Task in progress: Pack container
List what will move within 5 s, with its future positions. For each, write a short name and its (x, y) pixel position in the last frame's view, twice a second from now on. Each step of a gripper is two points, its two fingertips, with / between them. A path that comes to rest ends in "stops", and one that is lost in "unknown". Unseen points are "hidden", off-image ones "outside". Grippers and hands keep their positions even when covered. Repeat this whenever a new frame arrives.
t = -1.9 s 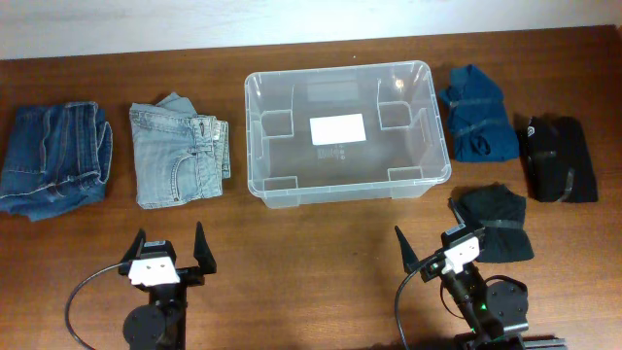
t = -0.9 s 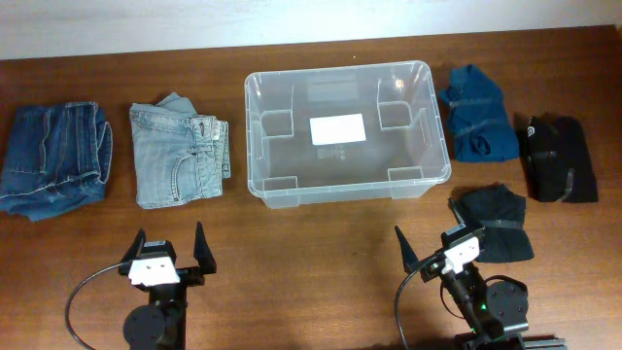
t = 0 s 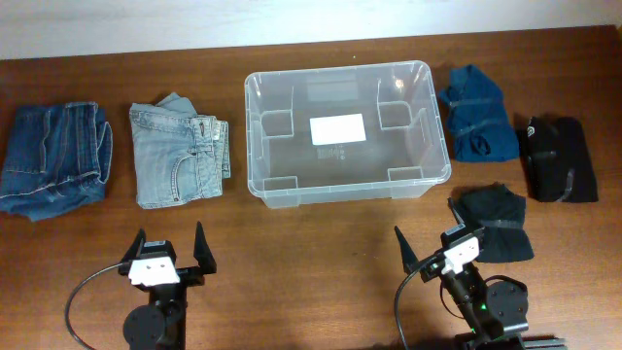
blue rolled garment: (479, 117) (479, 117) (479, 117) (479, 117) (479, 117) (479, 117) (479, 117) (479, 117) (477, 117) (474, 116) (486, 81)
robot's right gripper: (398, 227)/(444, 204) (377, 253)/(414, 211) (390, 249)/(432, 206) (440, 171)/(498, 154) (510, 103)/(561, 106) (497, 108)/(537, 112) (487, 108)/(522, 113) (476, 118)/(507, 124) (474, 118)/(499, 127) (478, 120)/(483, 122) (508, 92)/(509, 94)

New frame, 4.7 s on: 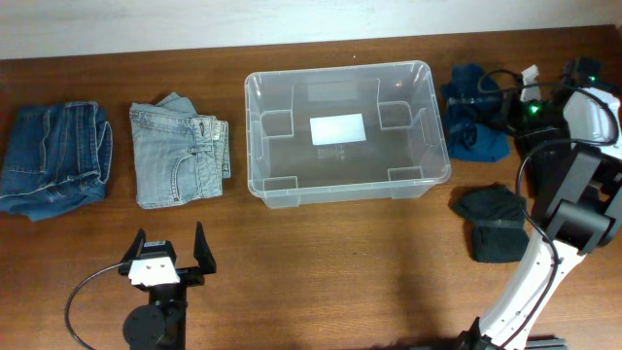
blue rolled garment: (473, 116) (495, 58) (348, 78) (315, 118) (306, 136) (297, 140) (296, 144) stops
robot's right gripper: (481, 119)/(483, 120) (502, 66)/(503, 68) (354, 81)/(357, 82) (314, 121)/(318, 121) (310, 136)/(313, 137) (299, 142)/(307, 143) (288, 141)/(313, 145) (313, 110)/(347, 117) (534, 80)/(583, 105) (542, 138)/(593, 153) (518, 160)/(566, 155)

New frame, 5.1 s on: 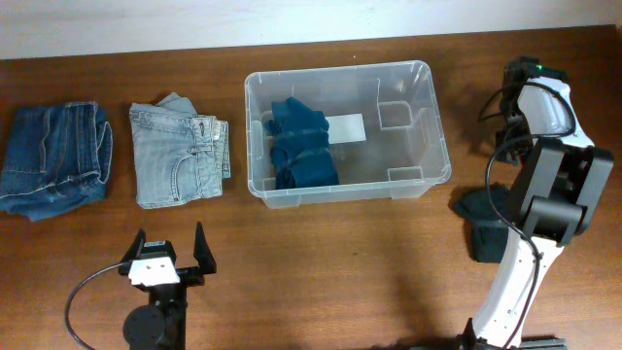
black rolled garment with white logo: (559, 159) (559, 159) (559, 159) (558, 148) (524, 102) (430, 74) (363, 103) (358, 122) (356, 136) (357, 139) (357, 141)
robot's right gripper: (518, 163)/(565, 157) (532, 171)/(578, 165) (540, 173)/(572, 170) (548, 169)/(549, 169) (537, 85)/(539, 85) (392, 76)/(394, 76) (363, 113)/(364, 113) (354, 139)/(355, 139) (352, 144)/(354, 144) (347, 143)/(360, 145) (339, 137)/(354, 140)

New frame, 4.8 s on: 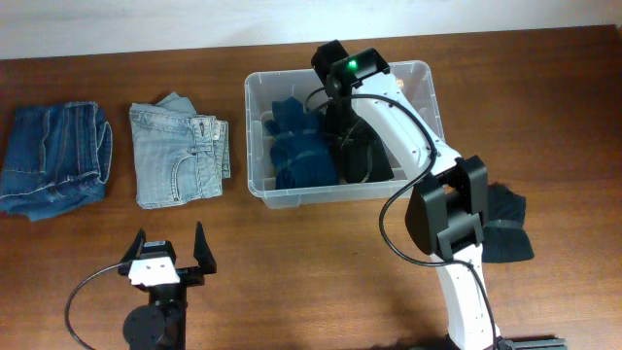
dark charcoal taped garment: (495, 223) (495, 223) (495, 223) (495, 223) (495, 223) (495, 223) (495, 223) (496, 221) (497, 219) (499, 210) (502, 188)
robot's right gripper: (343, 141)/(359, 144) (331, 128)/(345, 131) (335, 123)/(338, 124) (335, 136)/(335, 136) (332, 144)/(339, 145) (424, 77)/(481, 92) (516, 152)/(574, 181) (498, 206)/(537, 241) (479, 229)/(496, 245) (487, 219)/(491, 223) (487, 182)/(496, 190)

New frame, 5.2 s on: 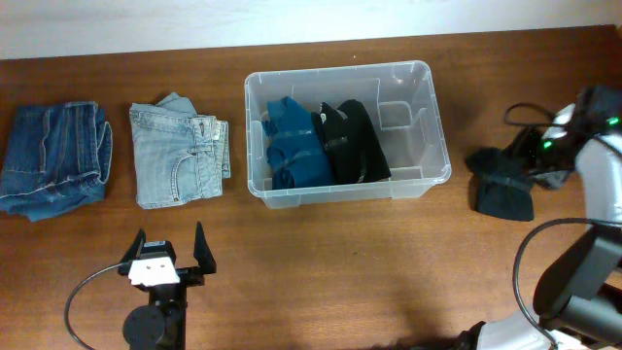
dark charcoal taped garment: (502, 183) (502, 183) (502, 183) (502, 183) (497, 179) (492, 176) (511, 129) (419, 94) (393, 105) (390, 121) (387, 137)
robot's right gripper: (504, 155)/(528, 174) (511, 156)/(548, 181) (512, 175)/(545, 200) (498, 178)/(531, 199) (490, 175)/(519, 195) (498, 186)/(499, 187) (521, 136)/(521, 136) (430, 101)/(430, 101) (402, 111)/(402, 110) (378, 129)/(412, 127) (370, 134)/(406, 130)

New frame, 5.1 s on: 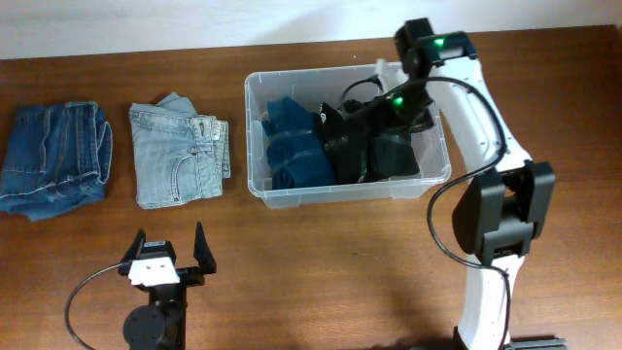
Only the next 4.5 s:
robot's left gripper: (144, 231)/(197, 225) (144, 231)/(197, 225) (144, 231)/(197, 225) (144, 231)/(197, 225) (131, 221)/(190, 216) (73, 150)/(133, 139) (114, 157)/(153, 145) (136, 172)/(169, 158) (148, 175)/(176, 159) (149, 175)/(177, 159)
robot's right gripper: (361, 137)/(396, 132) (434, 104)/(493, 105) (543, 135)/(601, 160) (561, 143)/(614, 171) stops

